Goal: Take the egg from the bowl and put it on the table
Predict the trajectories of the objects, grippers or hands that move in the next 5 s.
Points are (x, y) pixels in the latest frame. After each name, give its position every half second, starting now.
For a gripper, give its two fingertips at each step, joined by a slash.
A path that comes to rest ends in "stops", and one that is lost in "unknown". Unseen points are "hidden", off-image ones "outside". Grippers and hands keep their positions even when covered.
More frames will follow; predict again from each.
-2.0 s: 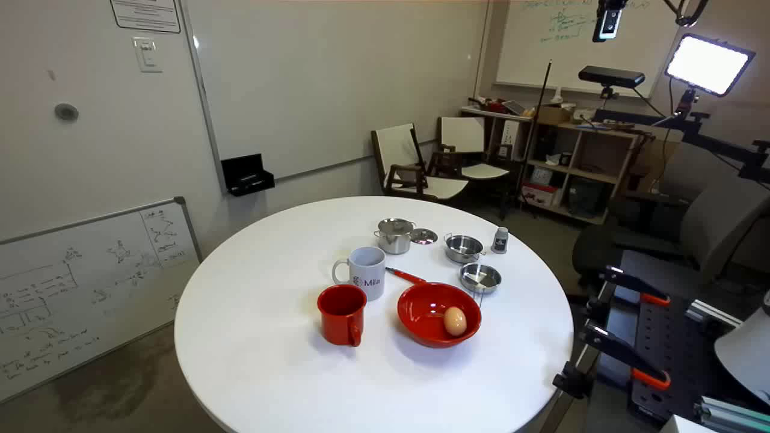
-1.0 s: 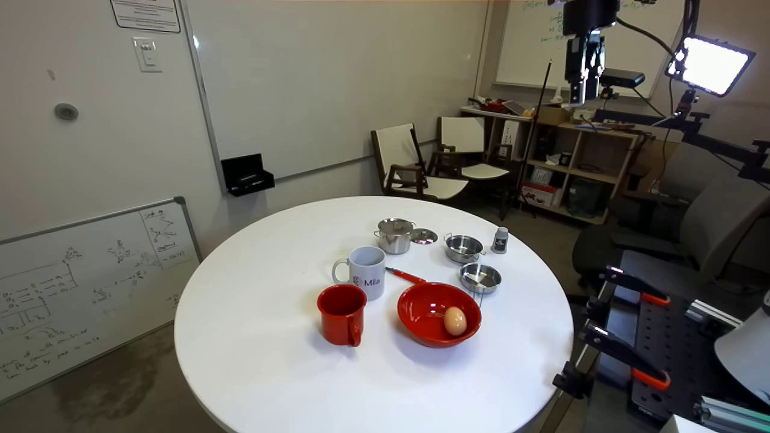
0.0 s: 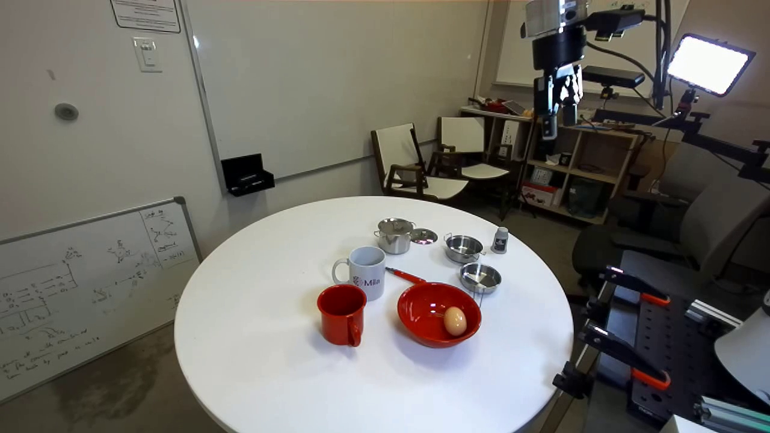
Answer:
gripper: (568, 125)/(550, 138) (539, 164)/(508, 179) (524, 191)/(492, 206) (520, 203)/(485, 217) (496, 242)/(454, 252) (497, 274)/(452, 282) (497, 278)/(452, 286) (479, 304)/(434, 309) (472, 316)/(427, 319) stops

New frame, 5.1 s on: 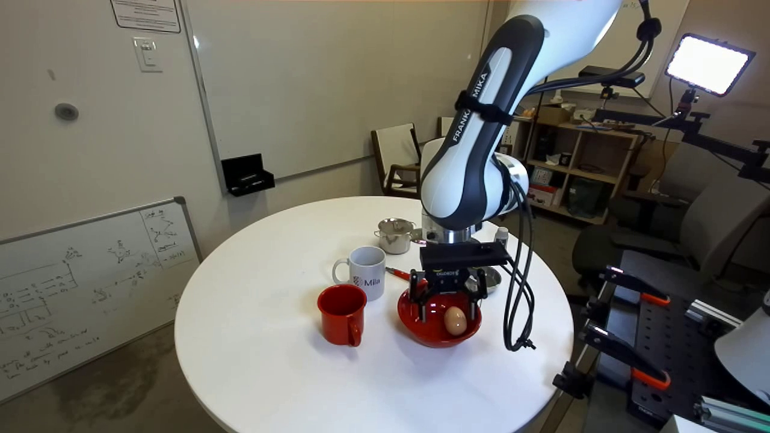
brown egg: (455, 321) (457, 321) (458, 321) (455, 321) (448, 322) (445, 321) (439, 308) (437, 277) (443, 247) (443, 236) (443, 236)
gripper: (468, 317)/(425, 320) (470, 320)/(428, 324) (469, 321)/(427, 325) (468, 322)/(427, 326) (458, 328)/(435, 331) (456, 329)/(435, 331) (446, 318)/(424, 320) (446, 281)/(425, 285) (452, 249)/(433, 253) (452, 238)/(433, 242) (452, 239)/(433, 243)

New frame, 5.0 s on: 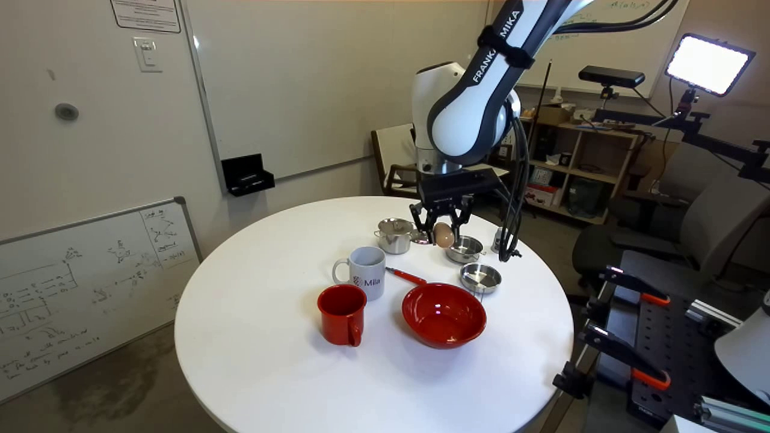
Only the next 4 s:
brown egg: (443, 236) (446, 237) (443, 245) (436, 257) (432, 267) stops
gripper: (452, 239)/(433, 243) (455, 242)/(436, 245) (451, 249)/(434, 251) (443, 261)/(426, 264) (442, 272)/(425, 274) (440, 272)/(422, 273) (448, 270)/(418, 272) (445, 260)/(412, 261) (441, 228)/(408, 228)

